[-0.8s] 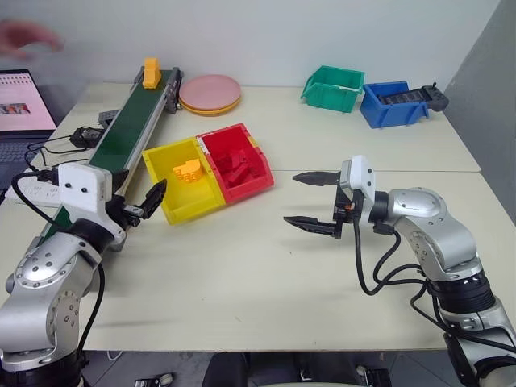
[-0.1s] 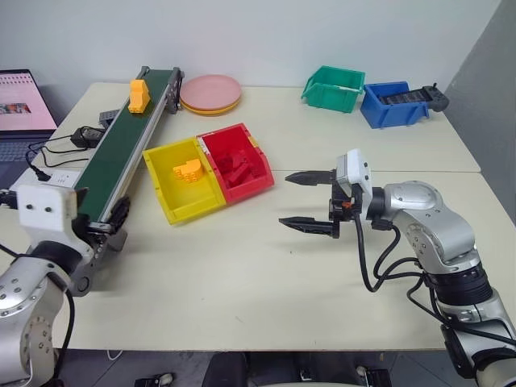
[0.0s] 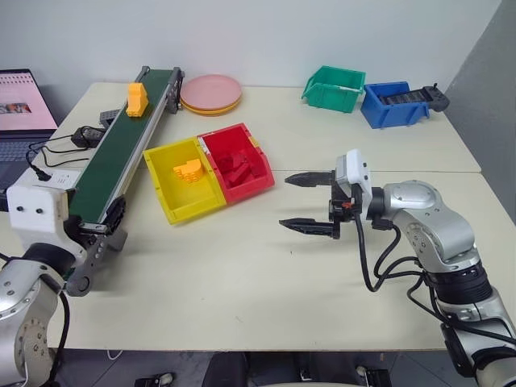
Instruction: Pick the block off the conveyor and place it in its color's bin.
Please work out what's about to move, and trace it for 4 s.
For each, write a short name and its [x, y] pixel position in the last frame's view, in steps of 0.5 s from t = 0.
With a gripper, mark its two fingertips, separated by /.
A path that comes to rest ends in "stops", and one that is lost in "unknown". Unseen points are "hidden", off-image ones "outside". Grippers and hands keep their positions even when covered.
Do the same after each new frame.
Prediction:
large yellow-orange block: [137, 99] [124, 120] [110, 144] [93, 174] [72, 207] [65, 217] [125, 179] [174, 169] [188, 186]
left gripper: [75, 189]/[123, 197] [67, 197]/[115, 201] [59, 204]/[105, 205] [50, 206]/[94, 205] [49, 210]/[86, 208] [52, 207]/[85, 204] [114, 171]/[143, 169] [159, 148]/[186, 152] [156, 148]/[185, 159]
right gripper: [285, 180]/[279, 222] [274, 172]/[271, 219] [270, 170]/[268, 220] [269, 174]/[267, 224] [269, 177]/[268, 227] [270, 177]/[269, 226] [283, 175]/[281, 223] [296, 174]/[291, 221] [302, 177]/[295, 223]

